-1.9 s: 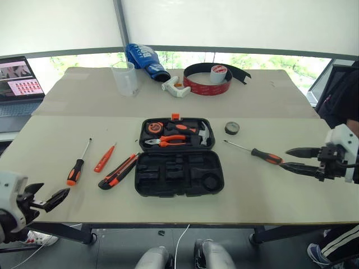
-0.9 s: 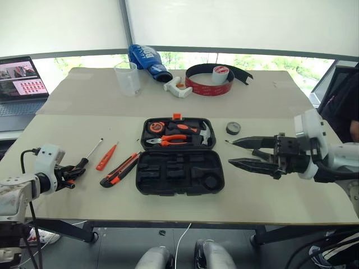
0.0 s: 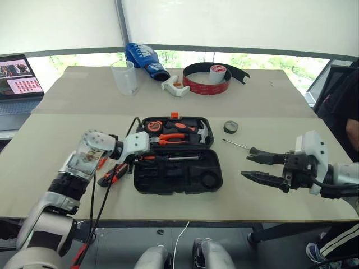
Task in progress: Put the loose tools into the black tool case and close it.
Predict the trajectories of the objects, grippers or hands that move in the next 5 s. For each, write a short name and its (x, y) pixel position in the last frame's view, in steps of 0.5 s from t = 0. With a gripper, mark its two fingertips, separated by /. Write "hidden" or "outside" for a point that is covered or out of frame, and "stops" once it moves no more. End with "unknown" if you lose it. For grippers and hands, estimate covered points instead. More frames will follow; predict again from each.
black and orange screwdriver: (256, 152) (259, 153) (260, 153) (260, 153) (258, 152) (255, 151) (255, 149) (218, 147) (192, 155) (186, 158) (184, 160)
left gripper: (155, 157)/(154, 163) (155, 156)/(154, 161) (168, 151)/(167, 154) (171, 154)/(169, 156) (167, 150)/(169, 156) (163, 146)/(163, 169) (162, 148)/(162, 175) (133, 153)/(137, 179) (126, 151)/(132, 175) (127, 149)/(134, 173) (128, 147)/(135, 172)
right gripper: (246, 157)/(241, 173) (246, 157)/(240, 172) (245, 157)/(238, 172) (245, 155)/(237, 170) (259, 159)/(252, 170) (271, 150)/(262, 160) (269, 150)/(262, 158) (230, 146)/(227, 155) (208, 151)/(206, 161) (198, 152)/(198, 161) (190, 152)/(190, 157)

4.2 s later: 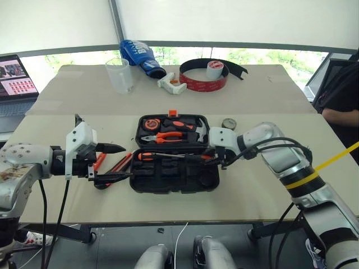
black and orange screwdriver: (188, 157) (186, 159) (183, 160) (181, 161) (179, 162) (179, 161) (182, 162) (186, 162) (186, 162) (187, 161) (189, 161)
red voltage tester pen: (101, 158) (100, 158) (99, 159) (98, 159) (97, 160) (96, 161) (99, 158) (102, 157) (115, 159) (138, 162) (161, 165)
left gripper: (126, 150)/(133, 174) (128, 148)/(134, 173) (129, 146)/(136, 171) (130, 145)/(137, 170) (130, 147)/(137, 171) (110, 156)/(121, 176) (53, 182)/(77, 191) (81, 159)/(102, 166) (107, 156)/(121, 162) (132, 159)/(139, 164) (158, 163)/(156, 167)
right gripper: (204, 153)/(203, 163) (195, 152)/(195, 159) (186, 151)/(187, 156) (178, 154)/(179, 158) (175, 157)/(176, 162) (177, 147)/(178, 159) (195, 140)/(194, 156) (197, 144)/(194, 162) (202, 149)/(198, 168) (209, 155)/(203, 173) (215, 160)/(209, 178)

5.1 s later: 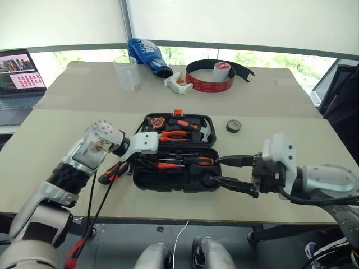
orange and black utility knife: (118, 168) (117, 168) (117, 168) (119, 167) (119, 167) (118, 168) (116, 169) (118, 168) (117, 167) (115, 160) (139, 167)
left gripper: (159, 164)/(158, 168) (157, 163)/(156, 168) (156, 162)/(156, 166) (159, 158)/(160, 162) (161, 158)/(162, 162) (159, 161)/(161, 164) (117, 169)/(126, 179) (89, 173)/(106, 188) (101, 167)/(115, 181) (107, 159)/(117, 169) (128, 166)/(133, 176)
right gripper: (215, 160)/(209, 178) (215, 159)/(209, 176) (215, 157)/(208, 175) (213, 157)/(207, 174) (212, 157)/(206, 174) (212, 157)/(206, 174) (204, 155)/(199, 171) (195, 155)/(192, 172) (195, 159)/(192, 178) (201, 162)/(197, 180) (205, 164)/(201, 182)

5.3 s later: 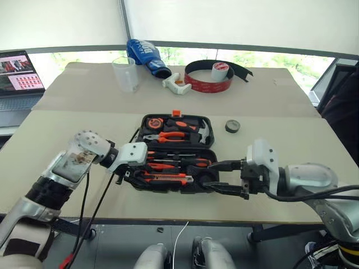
left gripper: (149, 175)/(150, 187) (156, 165)/(152, 180) (158, 157)/(153, 180) (164, 170)/(162, 175) (169, 169)/(167, 173) (169, 172)/(167, 175) (165, 176)/(163, 179) (159, 173)/(157, 177) (169, 165)/(167, 168) (169, 169)/(167, 172) (166, 164)/(164, 173)
right gripper: (207, 167)/(203, 184) (209, 168)/(203, 185) (209, 164)/(203, 180) (209, 166)/(203, 183) (209, 169)/(203, 185) (211, 168)/(204, 184) (212, 167)/(205, 183) (212, 165)/(205, 182) (212, 164)/(204, 179) (213, 164)/(205, 179) (217, 161)/(209, 176)

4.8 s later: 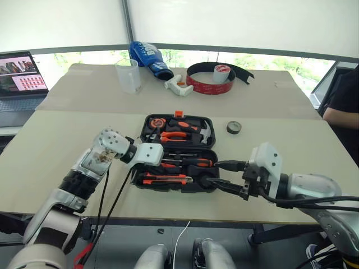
black and orange screwdriver: (163, 155) (163, 155) (162, 155) (157, 155) (155, 155) (154, 155) (158, 154) (159, 154) (160, 154) (160, 154) (167, 157)
black and orange screwdriver: (187, 162) (187, 162) (185, 162) (180, 161) (178, 161) (177, 161) (182, 161) (183, 161) (183, 161) (183, 161) (190, 163)
red voltage tester pen: (158, 165) (158, 165) (156, 166) (151, 166) (149, 166) (148, 166) (153, 165) (154, 165) (154, 165) (155, 164) (162, 170)
orange and black utility knife: (164, 179) (164, 179) (162, 180) (157, 180) (156, 180) (155, 180) (159, 179) (160, 179) (160, 179) (160, 179) (170, 183)
small black tape roll: (234, 128) (233, 127) (231, 126) (226, 125) (224, 124) (223, 121) (209, 157) (205, 175) (203, 179) (203, 179) (214, 180)
black tool case: (177, 154) (176, 154) (175, 154) (169, 154) (167, 154) (167, 154) (171, 153) (172, 153) (172, 153) (173, 153) (181, 156)
left gripper: (168, 171)/(166, 174) (161, 150)/(161, 171) (153, 141)/(157, 166) (151, 140)/(155, 166) (151, 141)/(155, 165) (150, 146)/(155, 171) (152, 158)/(155, 186) (157, 162)/(156, 189) (154, 158)/(155, 187) (127, 158)/(127, 164) (137, 162)/(137, 165)
right gripper: (213, 164)/(206, 179) (224, 155)/(217, 170) (230, 133)/(222, 145) (228, 124)/(222, 135) (224, 122)/(219, 131) (224, 119)/(220, 125) (213, 157)/(211, 162) (208, 177)/(206, 182) (209, 166)/(210, 182) (217, 158)/(218, 162) (206, 161)/(207, 164)

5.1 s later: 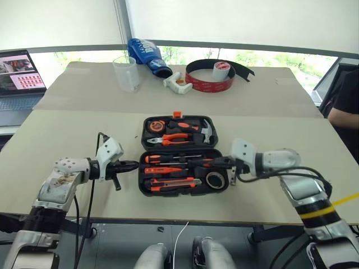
black and orange screwdriver: (168, 158) (171, 160) (167, 163) (165, 168) (166, 169) (165, 168) (164, 168) (164, 169) (164, 169) (164, 162) (165, 160)
black and orange screwdriver: (191, 163) (195, 164) (191, 167) (189, 176) (189, 179) (188, 178) (187, 178) (187, 178) (187, 179) (187, 170) (188, 168)
red voltage tester pen: (163, 170) (166, 172) (161, 175) (158, 179) (158, 180) (156, 180) (156, 180) (155, 180) (155, 180) (156, 173) (157, 171)
orange and black utility knife: (172, 184) (176, 186) (170, 189) (164, 196) (164, 198) (162, 197) (162, 197) (162, 197) (161, 197) (162, 188) (164, 185)
small black tape roll: (215, 180) (219, 180) (214, 186) (209, 199) (210, 202) (208, 201) (207, 201) (206, 201) (206, 201) (206, 191) (207, 188)
black tool case: (182, 156) (184, 158) (180, 161) (178, 168) (178, 169) (177, 169) (176, 169) (176, 169) (176, 169) (176, 156) (178, 153)
left gripper: (140, 163)/(139, 166) (137, 166)/(137, 169) (136, 167)/(135, 171) (132, 175)/(132, 178) (143, 141)/(142, 144) (147, 136)/(147, 139) (146, 136)/(145, 140) (147, 136)/(146, 140) (146, 137)/(145, 140) (142, 128)/(142, 131) (139, 129)/(140, 132)
right gripper: (204, 161)/(205, 164) (227, 146)/(227, 148) (223, 161)/(224, 164) (226, 174)/(227, 177) (223, 152)/(223, 155) (218, 145)/(219, 149) (219, 143)/(220, 146) (217, 146)/(218, 149) (216, 146)/(217, 150) (218, 137)/(219, 140) (221, 137)/(221, 141)

